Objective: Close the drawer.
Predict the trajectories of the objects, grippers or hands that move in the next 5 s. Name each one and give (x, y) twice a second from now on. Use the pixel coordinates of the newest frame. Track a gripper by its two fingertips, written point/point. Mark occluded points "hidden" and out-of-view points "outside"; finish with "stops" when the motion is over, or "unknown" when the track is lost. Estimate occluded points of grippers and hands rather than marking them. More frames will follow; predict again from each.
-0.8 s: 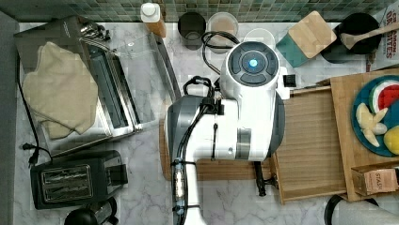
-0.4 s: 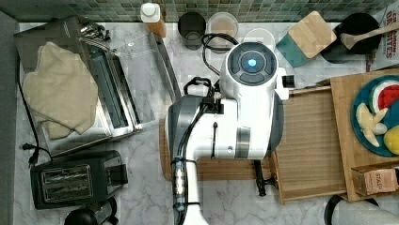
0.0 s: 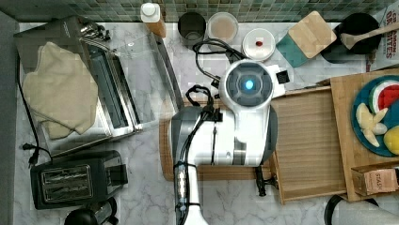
wooden drawer with black handle: (304, 145) (304, 145) (304, 145) (304, 145) (304, 145) (309, 144) (318, 143) (337, 140) (358, 137) (365, 136) (369, 135)
gripper: (237, 96)/(232, 93) (233, 114)/(227, 112) (233, 129)/(228, 129) (234, 141)/(229, 142) (239, 144)/(235, 144) (255, 150)/(250, 150) (264, 148)/(259, 149) (284, 144)/(280, 145) (306, 142)/(301, 143) (315, 139)/(310, 139) (315, 138)/(310, 139)

